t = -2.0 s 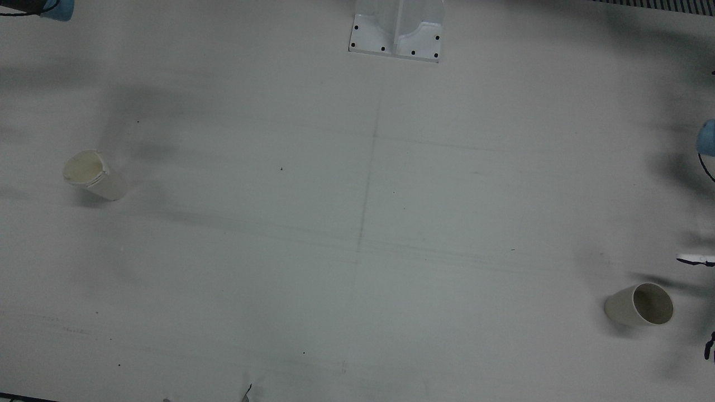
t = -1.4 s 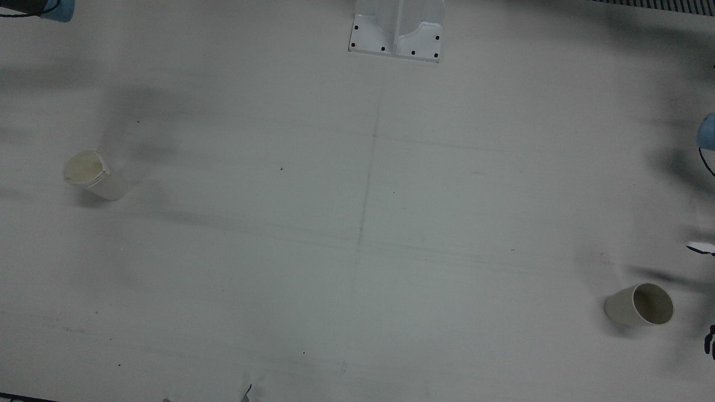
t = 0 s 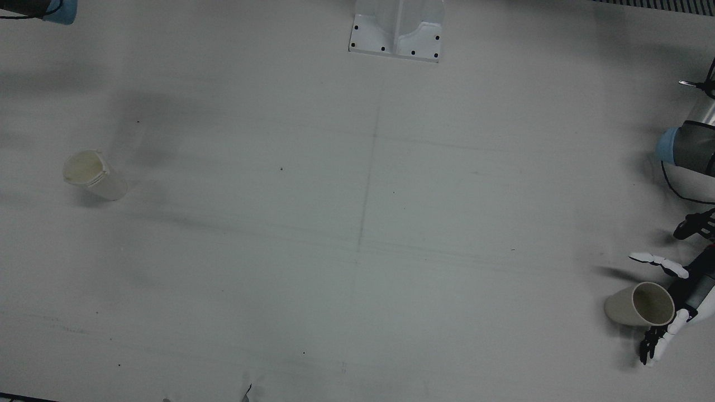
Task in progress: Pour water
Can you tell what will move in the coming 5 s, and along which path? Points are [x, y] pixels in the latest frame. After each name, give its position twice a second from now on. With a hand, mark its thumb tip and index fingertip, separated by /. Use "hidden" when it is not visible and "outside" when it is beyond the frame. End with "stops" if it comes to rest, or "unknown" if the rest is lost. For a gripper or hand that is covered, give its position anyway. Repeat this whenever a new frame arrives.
beige cup: [639, 305] [637, 306] [634, 305] [632, 305] [633, 306] [639, 305] [646, 304] [655, 296] [664, 289] [673, 285] [683, 280]
left robot hand: outside outside outside outside outside outside outside outside [56, 128]/[4, 218] [78, 135]/[36, 211] [101, 146]/[71, 205]
right robot hand: [629, 256]/[645, 363] [615, 268]/[636, 368] [610, 271]/[629, 372] [605, 274]/[622, 367] [604, 279]/[617, 320] [612, 281]/[625, 320] [620, 282]/[634, 320] [628, 276]/[645, 314] [636, 269]/[655, 307] [647, 265]/[666, 303] [658, 261]/[677, 298]

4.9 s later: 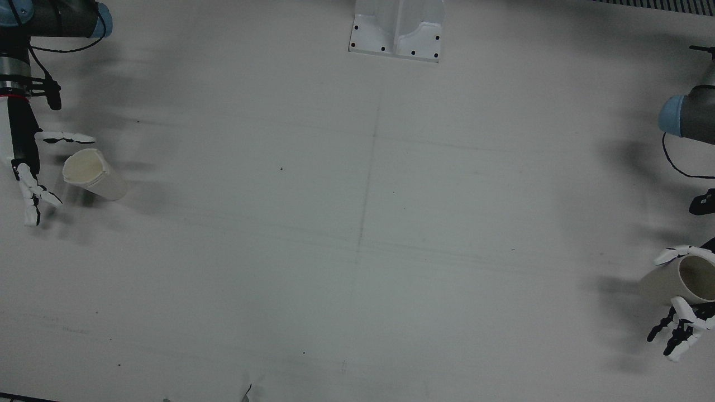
translucent plastic cup: [95, 175] [111, 184] [121, 186] [121, 176] [154, 150] [189, 123] [223, 97] hidden hidden hidden hidden
beige cup: [680, 281] [695, 275] [702, 270] [698, 266] [592, 241] [482, 216] [372, 190] [403, 207] [445, 226] [487, 246] [587, 259]
left robot hand: [95, 141]/[61, 204] [126, 166]/[107, 208] [145, 179]/[137, 206] [142, 171]/[140, 195] [178, 150]/[182, 174] [216, 128]/[227, 154] [253, 106]/[271, 133] outside outside outside outside
right robot hand: [655, 262]/[674, 299] [671, 256]/[692, 292] [680, 251]/[702, 287] [676, 249]/[697, 284] [576, 221]/[583, 257] [472, 193]/[465, 230] [368, 164]/[348, 203] [394, 181]/[379, 220] [429, 202]/[422, 239] [465, 223]/[465, 259] outside

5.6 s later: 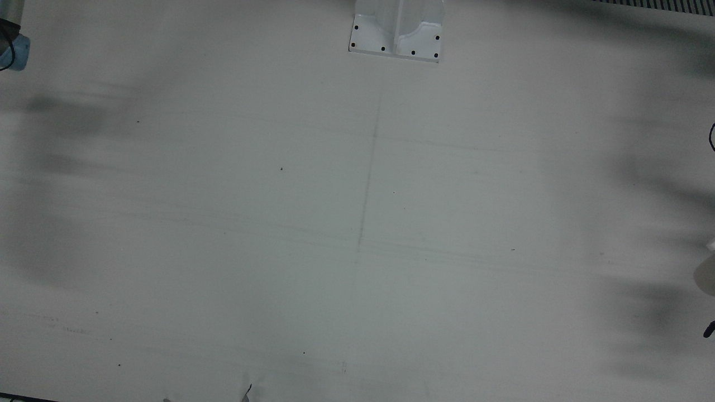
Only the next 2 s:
beige cup: [714, 274] hidden hidden hidden [698, 268]

